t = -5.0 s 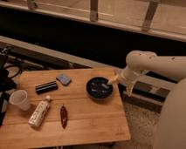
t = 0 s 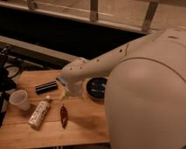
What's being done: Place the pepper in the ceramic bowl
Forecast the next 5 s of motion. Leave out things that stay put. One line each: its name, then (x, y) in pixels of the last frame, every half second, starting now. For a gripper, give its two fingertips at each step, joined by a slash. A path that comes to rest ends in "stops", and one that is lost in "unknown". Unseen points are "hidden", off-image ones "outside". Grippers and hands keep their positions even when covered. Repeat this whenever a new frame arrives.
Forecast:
robot's right gripper: (63, 100)/(84, 100) (60, 105)/(82, 104) (59, 107)/(80, 106) (58, 109)/(78, 107) (56, 113)/(76, 112) (56, 113)/(75, 111) (58, 114)/(72, 113) (62, 113)/(68, 113) (64, 113)/(65, 112) (64, 111)/(65, 111) (63, 110)/(64, 110)

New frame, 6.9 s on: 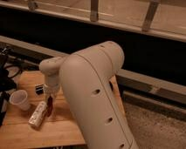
dark red pepper: (50, 106) (54, 97) (60, 93) (65, 92) (71, 90) (77, 89) (83, 87) (86, 87) (89, 87) (92, 83) (96, 81)
robot's right gripper: (50, 102)/(52, 102) (54, 94)/(56, 94) (65, 83)/(66, 84) (69, 85)/(70, 86) (75, 86)/(77, 86) (81, 83)/(82, 83) (85, 83)/(86, 83) (89, 83)/(90, 84) (92, 83)/(93, 83) (94, 79)/(95, 79) (98, 77)/(99, 77)

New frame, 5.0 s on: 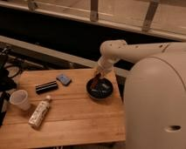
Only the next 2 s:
dark red pepper: (96, 81) (96, 84) (95, 84) (97, 85) (99, 87)
robot's right gripper: (98, 77)/(99, 77) (98, 80)/(99, 81) (92, 79)/(103, 82) (91, 79)/(103, 83) (90, 79)/(102, 83)

